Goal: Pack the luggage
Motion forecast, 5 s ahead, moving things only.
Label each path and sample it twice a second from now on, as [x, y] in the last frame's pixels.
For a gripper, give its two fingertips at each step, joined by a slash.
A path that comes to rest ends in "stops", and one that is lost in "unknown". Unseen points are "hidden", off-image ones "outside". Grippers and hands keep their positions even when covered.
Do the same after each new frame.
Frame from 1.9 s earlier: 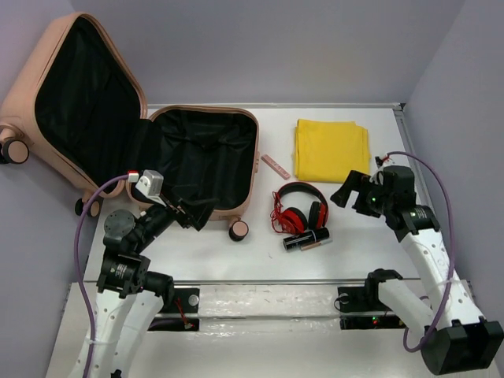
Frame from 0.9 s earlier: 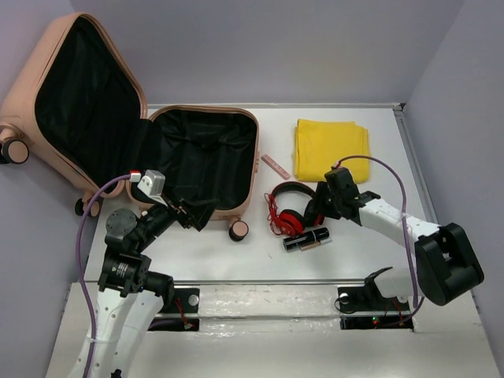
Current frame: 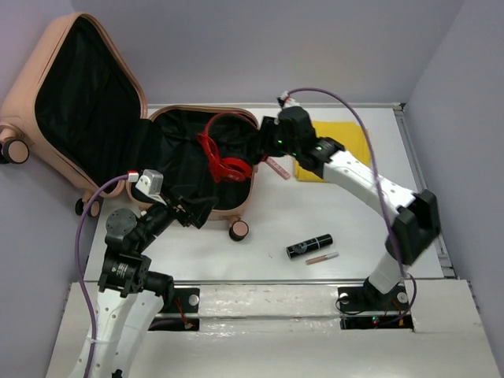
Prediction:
red and black headphones: [230, 147] [211, 164] [199, 174] stops
black cylindrical bottle: [310, 246] [308, 244] [308, 243] hidden [299, 218] [292, 208] [282, 193] [277, 182] [275, 176] stops
slim beige cosmetic tube: [322, 258] [321, 254] [319, 250] hidden hidden hidden hidden hidden hidden hidden [193, 151]
robot's left gripper: [197, 185]/[217, 196] [199, 185]/[218, 197] [295, 239]/[309, 260] [316, 237]/[324, 248] [313, 227]/[321, 237] [311, 226]/[318, 235] [307, 216]/[319, 228] [282, 187]/[294, 196] [291, 194]/[292, 195] [268, 149]/[270, 150] [181, 143]/[193, 134]
robot's right gripper: [249, 145]/[260, 146] [274, 179]/[286, 178] [338, 170]/[345, 172] [354, 173]/[360, 176] [349, 175]/[355, 177] [345, 178]/[351, 180] [340, 182]/[346, 184] [337, 182]/[343, 184] [336, 182]/[342, 183] [300, 185]/[312, 184] [272, 176]/[289, 168]

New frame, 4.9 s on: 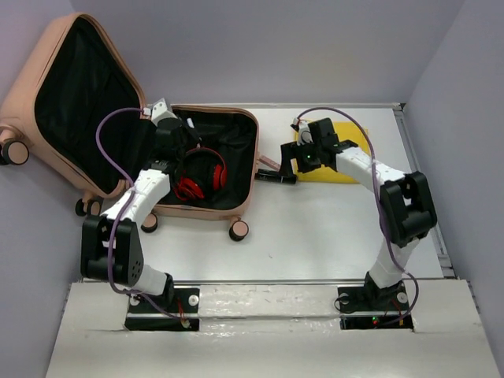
black cylindrical bottle: [276, 176] [274, 180] [280, 185] [270, 166] [242, 142] [236, 158] [235, 167] stops
slim beige cosmetic tube: [194, 132] [199, 167] [204, 173] stops
narrow pink box: [274, 165] hidden hidden [275, 165] [275, 165] [275, 165] [275, 165] [275, 165] [276, 165] [272, 160] [218, 146]
robot's left gripper: [193, 131]/[195, 130] [185, 141]/[203, 129] [194, 137]/[216, 137] [179, 177]/[204, 187] [183, 183]/[207, 190] stops
robot's right gripper: [279, 174]/[297, 169] [264, 184]/[278, 174] [266, 189]/[273, 185] [275, 164]/[285, 161] [229, 141]/[239, 140] [221, 141]/[238, 139] [274, 135]/[286, 132] [268, 165]/[281, 158] [271, 168]/[279, 164] [283, 160]/[286, 159] [220, 148]/[239, 143]

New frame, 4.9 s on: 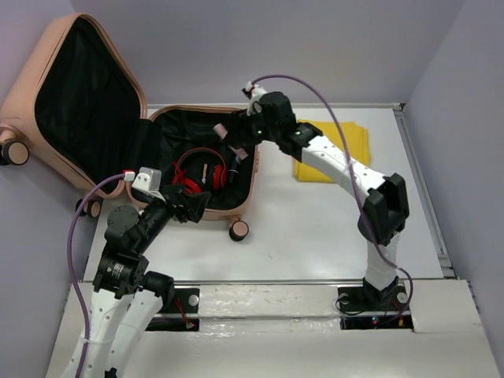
narrow pink box: [231, 141] [195, 157] [184, 165] stops
folded yellow cloth: [332, 151] [332, 151] [329, 155] [316, 180] [315, 187] [322, 187] [325, 187] [330, 185] [331, 186] [329, 182] [317, 187]
robot's left gripper: [186, 184]/[209, 191] [189, 185]/[213, 193] [195, 186]/[217, 195] [225, 192]/[237, 197] [265, 202]/[290, 206] [271, 191]/[295, 188] [277, 185]/[298, 181] [285, 181]/[294, 179] [288, 181]/[295, 179] [287, 180]/[293, 178] [279, 177]/[285, 175]
robot's right gripper: [226, 139]/[242, 134] [354, 139]/[371, 150] [355, 165]/[357, 166] [316, 211]/[325, 218] [333, 185]/[352, 196] [347, 168]/[370, 179] [348, 165]/[367, 177] [343, 170]/[362, 182] [354, 175]/[374, 187] [340, 173]/[353, 179] [330, 179]/[336, 182]

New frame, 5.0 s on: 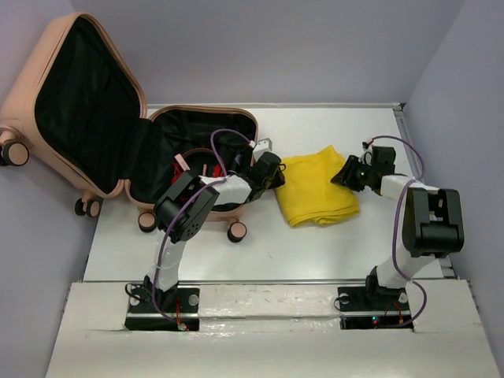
pink hard-shell suitcase: [128, 133] [128, 134] [128, 134] [128, 134] [128, 134] [130, 134] [155, 136] [211, 153] [224, 171] stops
folded yellow cloth: [316, 187] [280, 161] [202, 146] [183, 163] [180, 165] [181, 165] [186, 164] [189, 169] hidden hidden hidden
robot's left gripper: [279, 178]/[285, 176] [260, 138]/[265, 136] [162, 121]/[166, 118] [105, 128]/[131, 109] [70, 205]/[91, 179] [59, 166]/[65, 160] [104, 156]/[105, 156] [227, 177]/[258, 184] [167, 93]/[199, 81] [159, 74]/[178, 64] [195, 104]/[206, 99]
robot's right gripper: [329, 179]/[336, 182] [291, 152]/[297, 154] [216, 139]/[222, 140] [201, 150]/[220, 149] [226, 150]/[243, 143] [237, 190]/[254, 184] [251, 182]/[253, 182] [274, 184]/[282, 184] [311, 163]/[312, 162] [263, 215]/[263, 215] [254, 230]/[254, 230]

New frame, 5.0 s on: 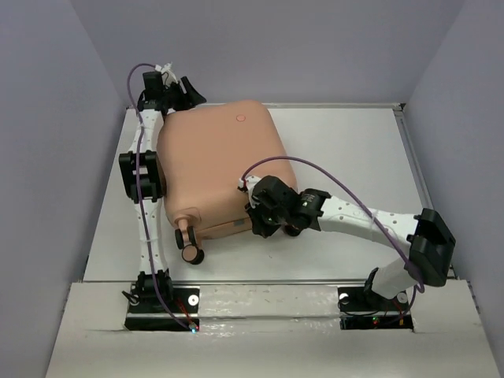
pink hard-shell suitcase: [224, 171] [219, 166] [209, 156] [198, 155] [199, 154] [214, 153] [253, 155] [271, 157] [267, 154] [254, 147] [254, 147]
robot's left gripper: [195, 104]/[206, 99] [192, 114]/[198, 113] [230, 153]/[235, 154] [183, 128]/[203, 123] [109, 152]/[126, 134] [129, 180]/[140, 163] [180, 199]/[195, 187] [174, 97]/[192, 83] [189, 157]/[202, 144] [151, 132]/[167, 116] [216, 215]/[221, 213]
robot's right gripper: [254, 229]/[254, 229] [266, 217]/[266, 217] [265, 151]/[267, 151] [259, 160]/[272, 151] [258, 190]/[272, 174] [306, 158]/[306, 158] [311, 146]/[331, 146] [340, 150]/[352, 158] [332, 150]/[333, 151] [317, 157]/[325, 160] [314, 188]/[319, 188]

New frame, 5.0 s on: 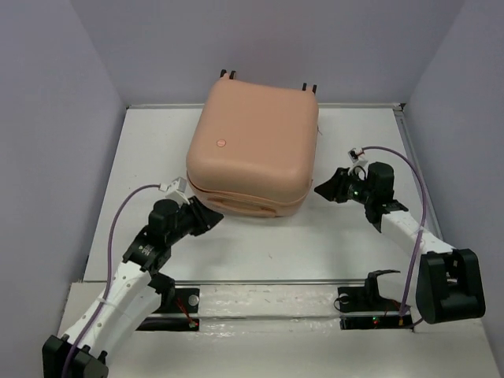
robot's left gripper: [217, 215]/[221, 213] [230, 226]/[239, 223] [227, 221]/[237, 218] [229, 215]/[240, 211] [232, 214]/[242, 211] [235, 211]/[245, 208] [239, 206]/[249, 203] [251, 203]/[262, 201] [259, 203]/[269, 201] [208, 159]/[229, 153] [156, 148]/[174, 134]
robot's right gripper: [314, 188]/[318, 188] [306, 187]/[312, 183] [303, 181]/[303, 177] [303, 183]/[303, 177] [302, 183]/[304, 177] [301, 185]/[302, 181] [300, 186]/[300, 185] [293, 195]/[293, 195] [277, 216]/[277, 216] [251, 214]/[251, 214] [252, 216]/[252, 216]

